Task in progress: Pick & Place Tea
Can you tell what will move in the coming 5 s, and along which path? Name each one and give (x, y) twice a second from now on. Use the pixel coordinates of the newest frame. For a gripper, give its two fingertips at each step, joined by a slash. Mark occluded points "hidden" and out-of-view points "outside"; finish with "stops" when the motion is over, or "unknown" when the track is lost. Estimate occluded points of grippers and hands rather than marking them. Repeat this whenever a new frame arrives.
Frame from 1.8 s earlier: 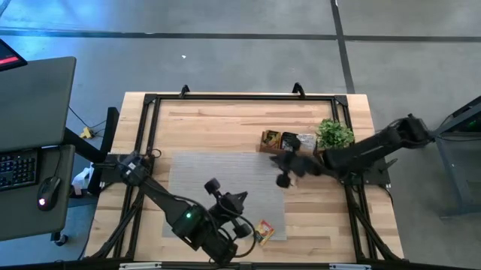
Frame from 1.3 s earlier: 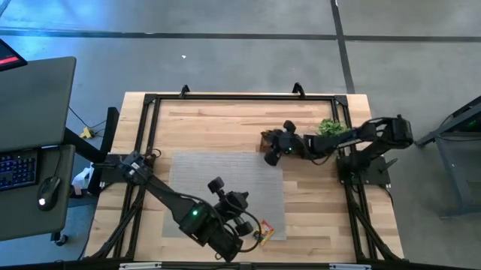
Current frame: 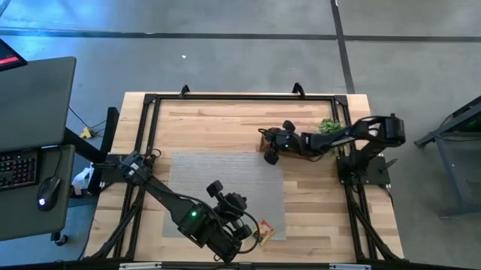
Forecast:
robot's right gripper: (265, 138)/(265, 138) (266, 137)/(266, 137) (270, 207)/(270, 207) (266, 231)/(264, 224) (264, 248)/(259, 240) (263, 253)/(257, 245) (265, 251)/(260, 244) (267, 251)/(261, 244) (261, 245)/(256, 238) (262, 231)/(258, 225) (261, 230)/(261, 230)

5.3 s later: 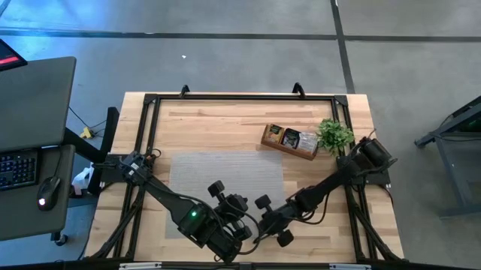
yellow and orange tea packet: hidden hidden hidden hidden hidden hidden hidden (288, 140) (281, 137) (277, 134) (276, 133)
robot's right gripper: (260, 228)/(259, 228) (259, 229)/(256, 223) (261, 227)/(256, 220) (256, 224)/(255, 223) (267, 189)/(267, 189) (294, 148)/(294, 148) (297, 135)/(297, 135) (289, 131)/(289, 131) (283, 127)/(283, 127) (280, 130)/(280, 130) (278, 132)/(281, 129)

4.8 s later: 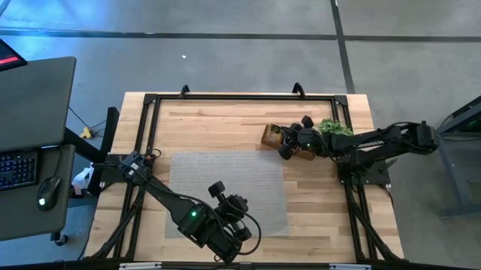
robot's left gripper: (247, 200)/(247, 201) (234, 187)/(234, 187) (207, 167)/(207, 167) (179, 141)/(179, 141) (179, 143)/(179, 143) (189, 167)/(189, 167) (180, 166)/(180, 166) (181, 169)/(181, 169) (191, 162)/(191, 162) stops
robot's right gripper: (279, 131)/(281, 130) (274, 142)/(275, 137) (309, 154)/(308, 147) (321, 165)/(319, 158) (326, 167)/(323, 160) (320, 172)/(318, 165) (322, 178)/(319, 171) (321, 174)/(318, 167) (316, 173)/(314, 166) (311, 179)/(309, 172) (309, 177)/(307, 171)

